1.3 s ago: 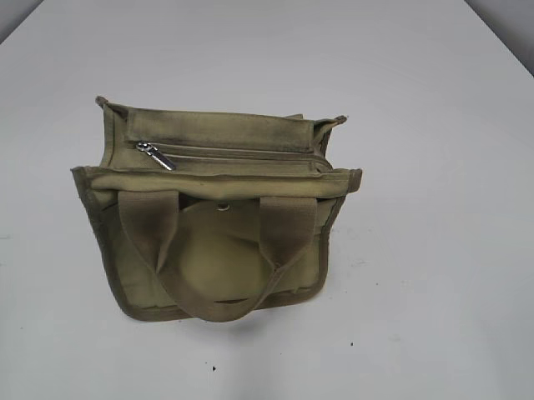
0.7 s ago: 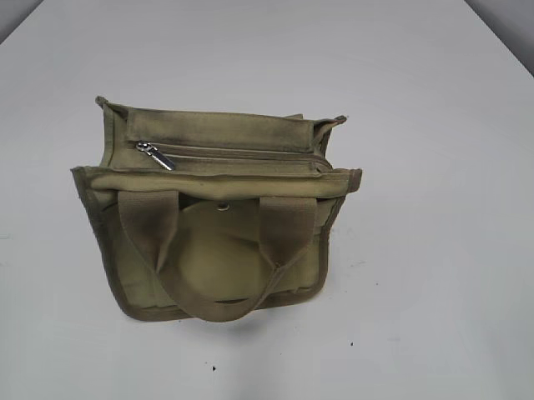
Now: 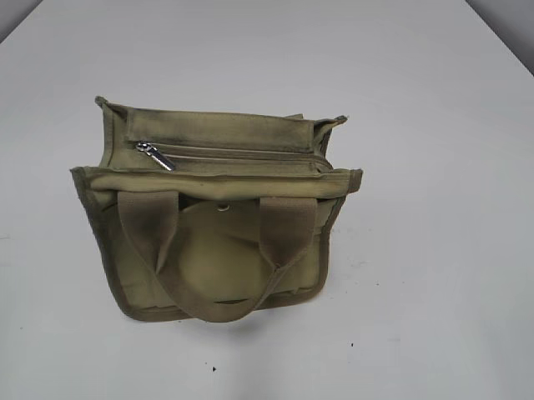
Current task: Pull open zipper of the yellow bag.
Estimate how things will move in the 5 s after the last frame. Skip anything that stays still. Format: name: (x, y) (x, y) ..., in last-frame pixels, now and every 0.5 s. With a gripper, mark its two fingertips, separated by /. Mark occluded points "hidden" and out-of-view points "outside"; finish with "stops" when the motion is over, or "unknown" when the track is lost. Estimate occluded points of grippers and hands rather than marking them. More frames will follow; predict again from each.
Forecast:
olive-yellow canvas bag: (215, 208) (215, 208) (215, 208) (215, 208) (217, 209) (219, 209) (221, 210) (222, 209) (226, 208) (232, 207) (234, 206)
robot's left gripper: outside outside (40, 134)/(66, 114) (132, 149)/(156, 127) (148, 139)/(165, 121) (165, 128)/(165, 127) (172, 122)/(172, 122) (177, 118)/(177, 117) (179, 117)/(180, 116) stops
robot's right gripper: outside outside outside (380, 112)/(419, 78) (220, 105)/(248, 63) (164, 145)/(189, 106) (163, 158)/(183, 128) (176, 161)/(189, 139) (188, 159)/(188, 159) (288, 172)/(289, 171) (383, 184)/(383, 184)

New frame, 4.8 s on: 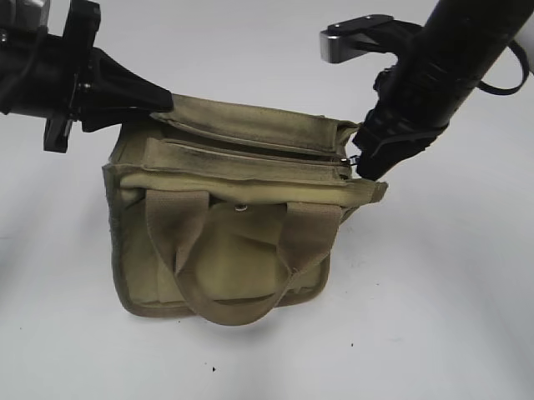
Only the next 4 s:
olive-yellow canvas bag: (234, 206) (228, 207) (218, 208) stops
robot's left gripper: (182, 115)/(183, 114) (181, 119)/(183, 115) (91, 127)/(120, 113) outside outside stops
robot's right gripper: (363, 181)/(363, 181) (363, 185)/(372, 182) (472, 179)/(515, 163) outside outside stops

